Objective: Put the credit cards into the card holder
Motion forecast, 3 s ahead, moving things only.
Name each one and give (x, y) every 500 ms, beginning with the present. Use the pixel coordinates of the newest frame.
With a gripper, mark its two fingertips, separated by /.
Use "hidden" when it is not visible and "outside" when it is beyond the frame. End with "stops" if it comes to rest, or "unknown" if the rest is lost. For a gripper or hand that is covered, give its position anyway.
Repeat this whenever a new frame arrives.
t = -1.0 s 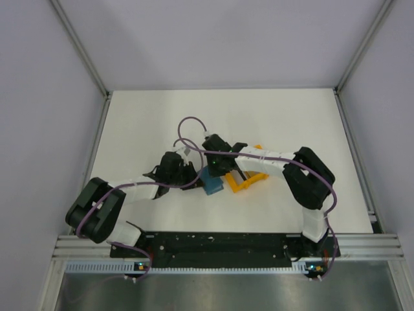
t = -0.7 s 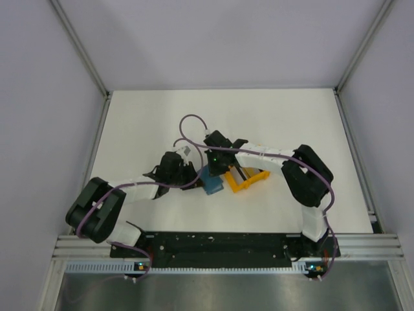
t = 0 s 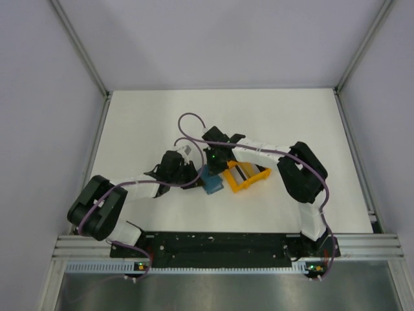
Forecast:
yellow card bin: (246, 170) (246, 170) (246, 170) (246, 170) (249, 170) (262, 168) (273, 167)
robot's left gripper: (204, 183)/(205, 183) (204, 183)/(205, 183) (204, 183)/(204, 183) (202, 182)/(202, 182) (197, 180)/(205, 179) (188, 176)/(205, 172) (181, 174)/(199, 169)
robot's right gripper: (211, 176)/(211, 176) (209, 178)/(209, 178) (207, 176)/(208, 176) (206, 174)/(209, 174) (210, 167)/(215, 166) (232, 172)/(237, 171) (234, 167)/(248, 167)

